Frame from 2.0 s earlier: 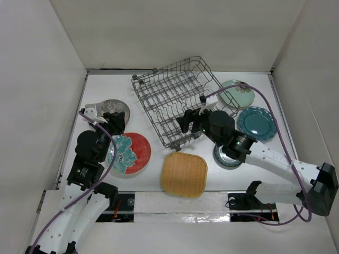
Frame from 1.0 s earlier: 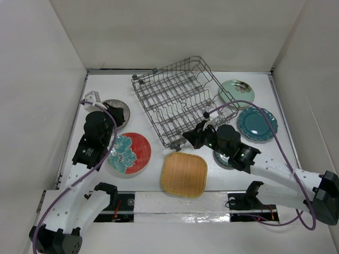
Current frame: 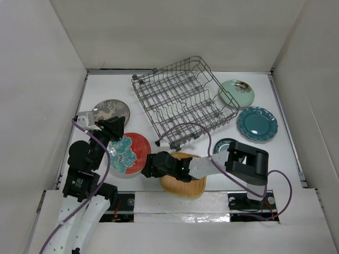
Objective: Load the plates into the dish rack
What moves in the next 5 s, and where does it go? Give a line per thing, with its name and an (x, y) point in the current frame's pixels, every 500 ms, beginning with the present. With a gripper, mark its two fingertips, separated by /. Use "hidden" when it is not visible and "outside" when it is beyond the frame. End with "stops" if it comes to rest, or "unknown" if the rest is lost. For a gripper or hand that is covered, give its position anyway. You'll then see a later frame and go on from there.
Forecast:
red plate with teal flower: (129, 153) (128, 152) (124, 155) (128, 156) (168, 88) (166, 98) (164, 95) (166, 96) (160, 103) (158, 103) (152, 109)
robot's left gripper: (118, 116)/(123, 116) (118, 121)/(124, 123) (116, 123)/(122, 124) (111, 122)/(117, 122) (108, 118)/(114, 118) (113, 117)/(119, 117) stops
robot's right gripper: (142, 171)/(150, 170) (134, 163)/(139, 167) (134, 165)/(134, 165) (144, 162)/(144, 162) (177, 103)/(177, 103) (181, 100)/(181, 100) (179, 97)/(179, 97) (181, 96)/(181, 96) (168, 105)/(171, 104) (162, 105)/(169, 103) (172, 99)/(175, 98)

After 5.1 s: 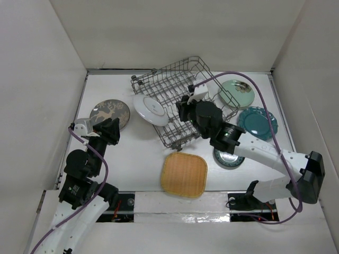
red plate with teal flower: (151, 110) (151, 110) (151, 110) (157, 104) (159, 101) (159, 103) (160, 102) stops
robot's right gripper: (176, 102)/(176, 102) (149, 125)/(163, 115) (142, 118)/(153, 109) (152, 104)/(160, 101) (157, 98)/(165, 97) (156, 102)/(165, 101) (160, 104)/(170, 103) (161, 102)/(172, 101) (167, 101)/(177, 99) (199, 152)/(206, 151) (202, 173)/(210, 175)

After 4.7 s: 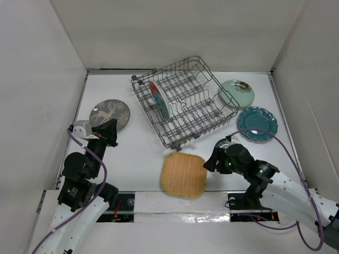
square orange woven plate: (184, 175) (184, 175) (181, 177) (176, 147) (186, 102) (188, 83) (180, 83) (173, 87) (172, 88) (173, 91) (173, 92)
robot's right gripper: (203, 166)/(213, 167) (199, 171)/(204, 172) (198, 170)/(198, 170) (187, 147)/(187, 147) (208, 91)/(208, 91) (203, 77)/(203, 77) (186, 79)/(187, 79) (182, 82)/(182, 82) (177, 93)/(178, 93) (179, 104)/(182, 104) (181, 101)/(192, 100)

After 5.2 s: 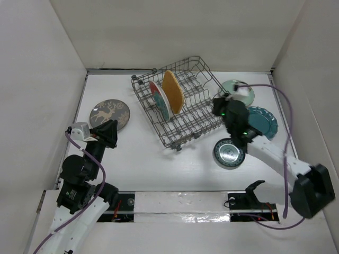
teal scalloped plate: (257, 124) (258, 124) (258, 123) (264, 122) (246, 83) (199, 79) (188, 83) (182, 87) (181, 90) stops
robot's right gripper: (214, 99)/(214, 99) (276, 131)/(280, 143) (262, 132)/(262, 135) (268, 133)/(268, 133) (266, 95)/(266, 95) (209, 83)/(209, 83) (196, 82)/(196, 82) (188, 87)/(188, 87) (188, 93)/(190, 92) (189, 92)/(198, 92) (253, 86)/(254, 87)

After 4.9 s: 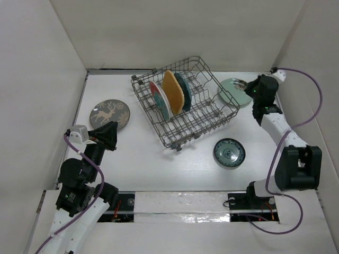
pale green flower plate: (236, 92) (236, 92) (233, 89) (245, 87) (229, 67) (198, 80) (191, 84) (189, 89) (188, 91) stops
robot's right gripper: (247, 83)/(247, 83) (246, 100)/(250, 107) (242, 99)/(242, 99) (252, 98)/(252, 98) (241, 73)/(241, 73) (210, 79)/(210, 79) (202, 80)/(202, 80) (193, 84)/(196, 84) (194, 88)/(200, 88) (207, 84)/(213, 85) (146, 99)/(146, 99)

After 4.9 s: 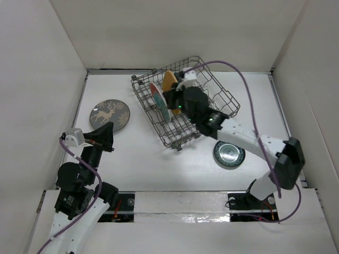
grey reindeer plate: (110, 115) (110, 115) (110, 115) (107, 115) (118, 123) (126, 124) (154, 89) (208, 58) (224, 61) (216, 77) (207, 83)
robot's left gripper: (110, 122)/(112, 122) (99, 123)/(100, 123) (95, 125)/(96, 125) (96, 125)/(98, 125) (97, 126)/(98, 126) (96, 125)/(98, 125) (98, 124)/(100, 124) (102, 122)/(105, 122) (108, 120)/(111, 120) (110, 119)/(112, 119) (111, 119)/(114, 119)
robot's right gripper: (163, 92)/(163, 92) (123, 122)/(130, 122) (119, 124)/(128, 127) (121, 123)/(121, 123) (131, 130)/(131, 130) (144, 126)/(144, 126) (171, 99)/(171, 99) (234, 62)/(234, 62) (241, 71)/(241, 71) (228, 81)/(228, 81) (221, 80)/(221, 80)

